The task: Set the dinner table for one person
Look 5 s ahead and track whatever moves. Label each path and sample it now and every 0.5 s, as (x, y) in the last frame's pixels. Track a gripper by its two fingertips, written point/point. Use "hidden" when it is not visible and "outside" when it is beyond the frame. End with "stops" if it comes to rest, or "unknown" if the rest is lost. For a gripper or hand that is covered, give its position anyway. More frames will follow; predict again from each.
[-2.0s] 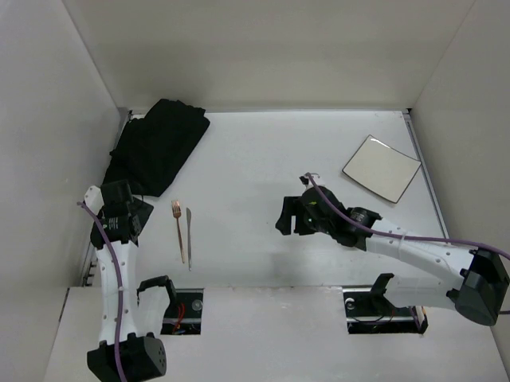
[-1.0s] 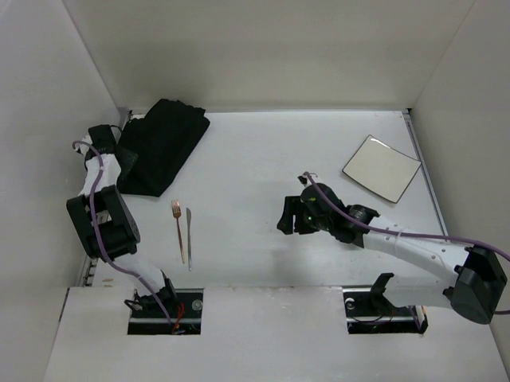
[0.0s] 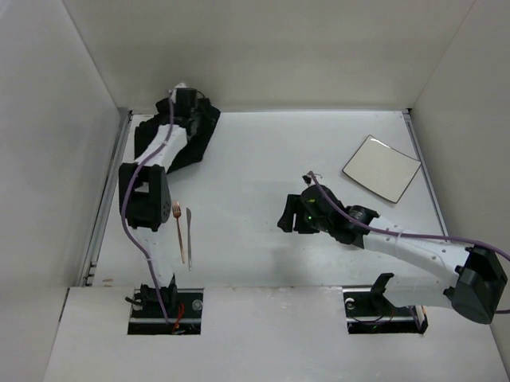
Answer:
black cloth placemat: (177, 137) (249, 167) (258, 164) (258, 164) (258, 164) (257, 159) (257, 159) (256, 159) (254, 157) (252, 156) (258, 143)
left gripper: (209, 121)/(204, 119) (301, 166)/(297, 168) (269, 168)/(259, 173) (231, 212)/(214, 228) (227, 216)/(210, 237) (214, 202)/(203, 217) (212, 194)/(199, 219) (209, 198)/(201, 224) (202, 202)/(199, 221) (202, 202)/(199, 210) (196, 159)/(194, 165)
right gripper: (282, 229)/(300, 232) (302, 221)/(320, 232) (308, 202)/(326, 215) (305, 185)/(328, 204) (312, 189)/(329, 207) (313, 200)/(329, 214) (315, 187)/(332, 212) (318, 181)/(331, 207) (317, 178)/(327, 199) (317, 182)/(325, 193) (325, 153)/(328, 160)

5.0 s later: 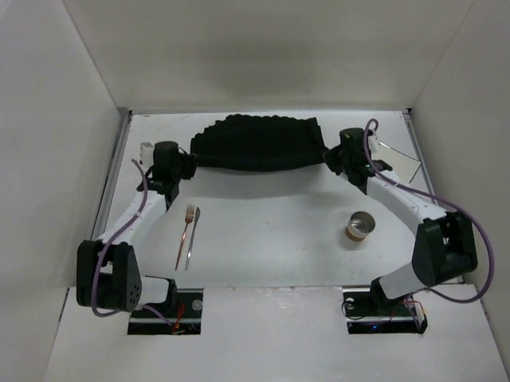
black cloth placemat: (258, 143) (264, 133) (262, 123) (262, 120) (264, 154) (267, 172) stops
left gripper: (197, 161)/(194, 166) (182, 92)/(178, 100) (186, 81)/(183, 88) (190, 101)/(187, 107) (198, 175)/(194, 180) (202, 202)/(197, 210) (224, 193)/(210, 213) (241, 203)/(226, 218) (228, 208)/(214, 223) (213, 202)/(198, 218) (242, 189)/(223, 205)
right gripper: (324, 154)/(328, 162) (341, 107)/(347, 116) (332, 93)/(337, 99) (335, 107)/(338, 113) (333, 175)/(336, 180) (332, 204)/(337, 211) (321, 198)/(336, 211) (310, 204)/(325, 216) (308, 211)/(324, 222) (309, 194)/(327, 208) (381, 169)/(392, 199)

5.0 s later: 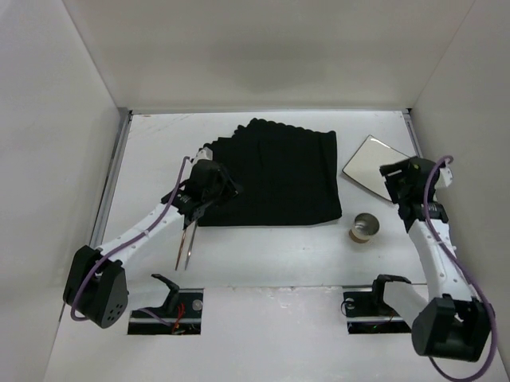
square white plate: (382, 169) (382, 169) (382, 169) (382, 166) (383, 161) (383, 159) (375, 138) (338, 137) (292, 152) (272, 168) (268, 169)
left gripper: (242, 189)/(223, 205) (243, 191)/(224, 206) (245, 193)/(225, 208) (245, 193)/(225, 208) (244, 193)/(225, 207) (244, 193)/(224, 207) (243, 193)/(224, 207) (235, 195)/(216, 209) (223, 197)/(204, 211) (219, 199)/(200, 213) (219, 201)/(201, 216)
right gripper: (381, 169)/(392, 199) (387, 181)/(392, 208) (394, 194)/(392, 216) (394, 194)/(394, 209) (397, 188)/(395, 200) (399, 181)/(399, 192) (393, 163)/(394, 173) (358, 160)/(361, 169) (319, 170)/(323, 178) (298, 187)/(303, 194) (294, 189)/(300, 195)

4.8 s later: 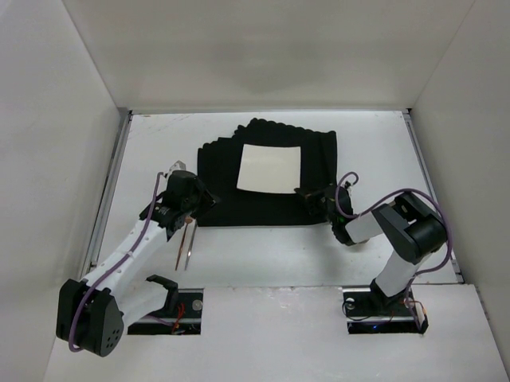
metal cup: (364, 228) (364, 228) (364, 228) (364, 228) (364, 228) (364, 228) (362, 226) (347, 174) (319, 150) (311, 145) (314, 146)
left gripper: (219, 200)/(201, 215) (220, 203)/(202, 218) (220, 204)/(202, 219) (219, 206)/(202, 220) (225, 199)/(207, 212) (229, 202)/(212, 214) (231, 205)/(214, 216) (230, 205)/(213, 216) (222, 206)/(205, 218) (214, 207)/(197, 221) (209, 209)/(192, 223)
right gripper: (296, 189)/(300, 196) (292, 188)/(299, 195) (295, 183)/(304, 195) (298, 177)/(309, 195) (341, 196)/(358, 216) (362, 217)/(377, 232) (370, 223)/(378, 232) (357, 173)/(362, 181) (329, 146)/(333, 152) (319, 139)/(325, 145) (321, 139)/(328, 146)

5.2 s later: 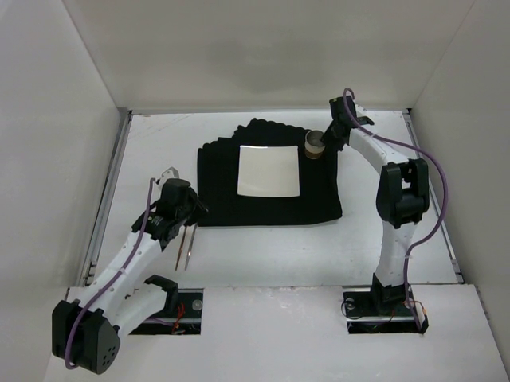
silver knife: (192, 238) (192, 238) (192, 238) (192, 238) (192, 238) (192, 238) (192, 238) (192, 237) (193, 237) (195, 228) (243, 199)
copper fork: (184, 236) (184, 236) (184, 236) (184, 236) (184, 236) (184, 236) (184, 237) (181, 237) (174, 238) stops
left gripper: (208, 210)/(191, 224) (189, 202)/(174, 217) (168, 193)/(156, 209) (163, 201)/(151, 218) (197, 234)/(180, 247) (199, 237)/(180, 251) (201, 239)/(181, 253) (203, 239)/(184, 251) (201, 242)/(191, 248) (202, 234)/(193, 238) (248, 204)/(241, 207)
right gripper: (322, 138)/(329, 146) (279, 166)/(292, 181) (232, 199)/(245, 218) (217, 224)/(232, 244) (293, 229)/(307, 236) (298, 228)/(312, 235) (302, 226)/(315, 234) (300, 224)/(314, 231) (300, 221)/(313, 228) (301, 217)/(314, 225) (323, 182)/(339, 197)

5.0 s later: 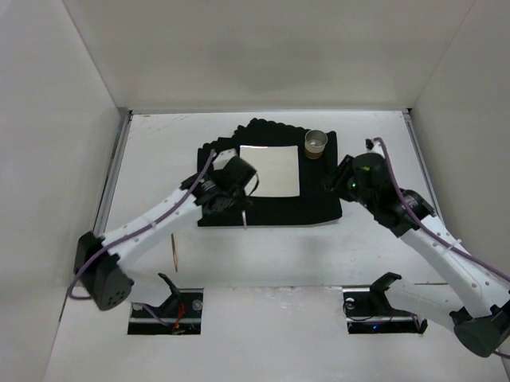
silver knife: (241, 199) (311, 182) (319, 184) stops
copper fork: (173, 238) (173, 238) (173, 238) (173, 238) (173, 238) (173, 238) (173, 238) (174, 233) (176, 217) (207, 194) (220, 186)
left gripper: (246, 205)/(240, 207) (314, 187)/(309, 190) (323, 189)/(317, 191) (322, 182)/(311, 189) (310, 166)/(294, 177) (220, 214)/(199, 229) (190, 232)/(166, 249) (182, 233)/(171, 240) (184, 218)/(176, 224) (211, 194)/(205, 197) (230, 185)/(212, 189)
right gripper: (323, 182)/(338, 197) (353, 185)/(369, 200) (352, 196)/(369, 211) (351, 200)/(368, 216) (348, 202)/(367, 217) (322, 205)/(339, 218) (315, 205)/(332, 218) (316, 203)/(333, 217) (317, 202)/(334, 216) (319, 202)/(336, 215) (333, 198)/(350, 213)

